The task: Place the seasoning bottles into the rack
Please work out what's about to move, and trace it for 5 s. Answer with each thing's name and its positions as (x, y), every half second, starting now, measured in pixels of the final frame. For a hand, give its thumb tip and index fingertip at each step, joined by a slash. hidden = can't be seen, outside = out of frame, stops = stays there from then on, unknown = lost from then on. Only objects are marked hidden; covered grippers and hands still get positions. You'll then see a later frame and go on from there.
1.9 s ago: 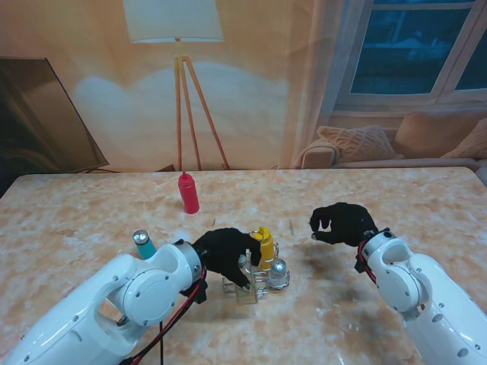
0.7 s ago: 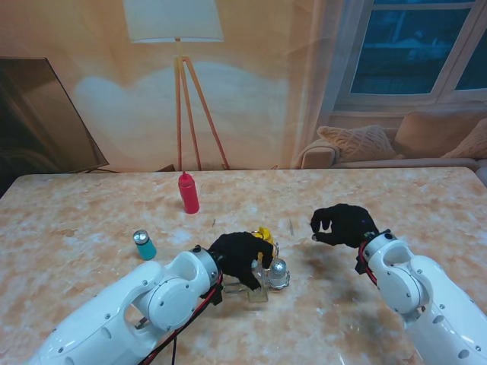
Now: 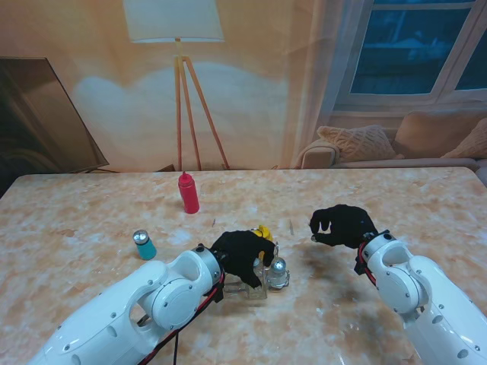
left robot hand: (259, 287)/(266, 265) (259, 288)/(266, 266) (259, 288)/(267, 267) (258, 287)/(266, 266) (256, 287)/(265, 266) (256, 285)/(264, 264) (258, 286)/(266, 264) (259, 286)/(267, 265) (261, 282)/(267, 263) (263, 277)/(266, 261) (262, 271)/(263, 256)

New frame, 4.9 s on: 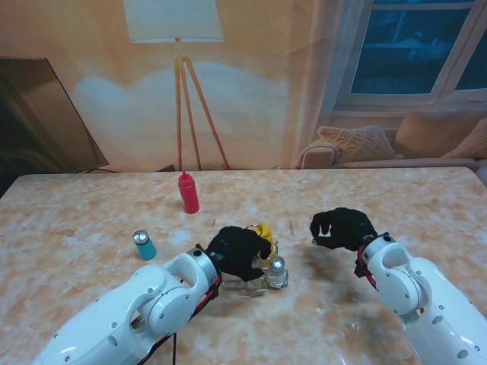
teal shaker with metal cap: (145, 245) (145, 245) (145, 245) (145, 245) (145, 245) (145, 245) (145, 245) (145, 245) (144, 246) (142, 249) (164, 258)
left robot hand: (263, 273)/(265, 258) (258, 265)/(258, 251) (238, 257)/(238, 241) (196, 242)/(194, 225) (156, 229)/(153, 214) (141, 234)/(141, 216) (139, 243)/(145, 220) (142, 250)/(151, 229) (142, 247)/(150, 238) (140, 249)/(148, 243) (161, 257)/(170, 251)

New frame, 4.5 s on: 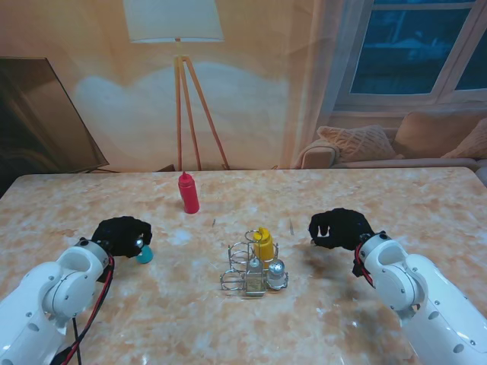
teal shaker with metal cap: (142, 249) (165, 258) (188, 267) (210, 274) (225, 273) (230, 273) stops
left robot hand: (140, 249)/(148, 243) (162, 258)/(171, 251) (184, 266)/(195, 260) (206, 273)/(217, 267) (221, 271)/(232, 267) (227, 271)/(237, 266) (229, 272)/(239, 267) (230, 272)/(240, 267) (231, 273)/(240, 268) (232, 273)/(240, 266) (232, 269)/(238, 260)

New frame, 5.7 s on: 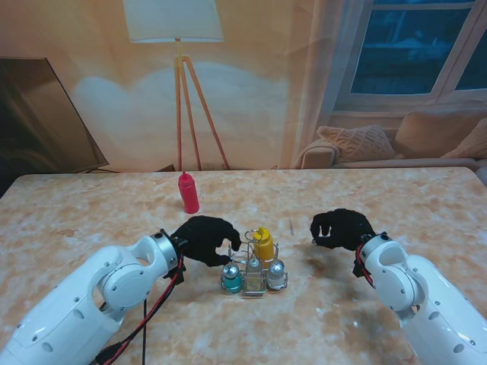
left robot hand: (231, 260)/(236, 250) (216, 230)/(217, 215) (193, 207)/(193, 179) (190, 200)/(180, 168) (191, 194)/(179, 166) (191, 193)/(179, 167) (194, 192)/(180, 167) (193, 190)/(180, 168) (192, 188)/(180, 169) (194, 189)/(183, 171) (201, 194)/(190, 174)

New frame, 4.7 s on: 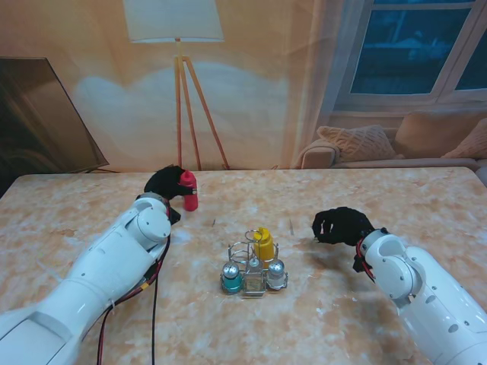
red squeeze bottle: (189, 190) (199, 195) (211, 204) (220, 207) (227, 218) (234, 227) (237, 228) (237, 230) (237, 235) (239, 241) (240, 247)
left robot hand: (196, 191)/(186, 172) (205, 196)/(193, 175) (214, 206)/(207, 182) (221, 209)/(217, 183) (227, 221)/(225, 194) (232, 230)/(233, 203) (235, 231)/(237, 203) (235, 233)/(238, 205) (236, 237)/(240, 210) (239, 244)/(243, 218) (242, 249)/(245, 223)

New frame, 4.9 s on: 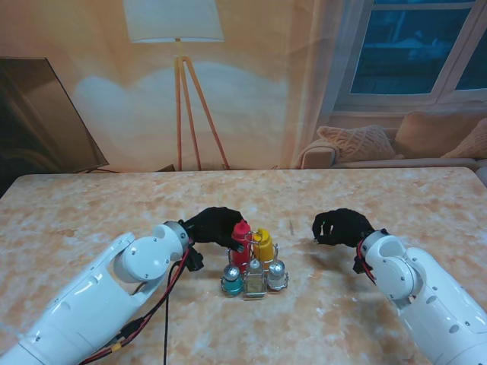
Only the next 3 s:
left robot hand: (242, 249)/(245, 222) (242, 251)/(246, 226) (241, 247)/(246, 225) (232, 236)/(236, 211) (217, 216)/(216, 196) (204, 215)/(199, 197) (205, 219)/(199, 202)
right robot hand: (314, 240)/(317, 236) (315, 240)/(317, 236) (316, 241)/(318, 236) (316, 236)/(318, 231) (304, 222)/(306, 217) (291, 209)/(293, 203) (287, 214)/(289, 207)

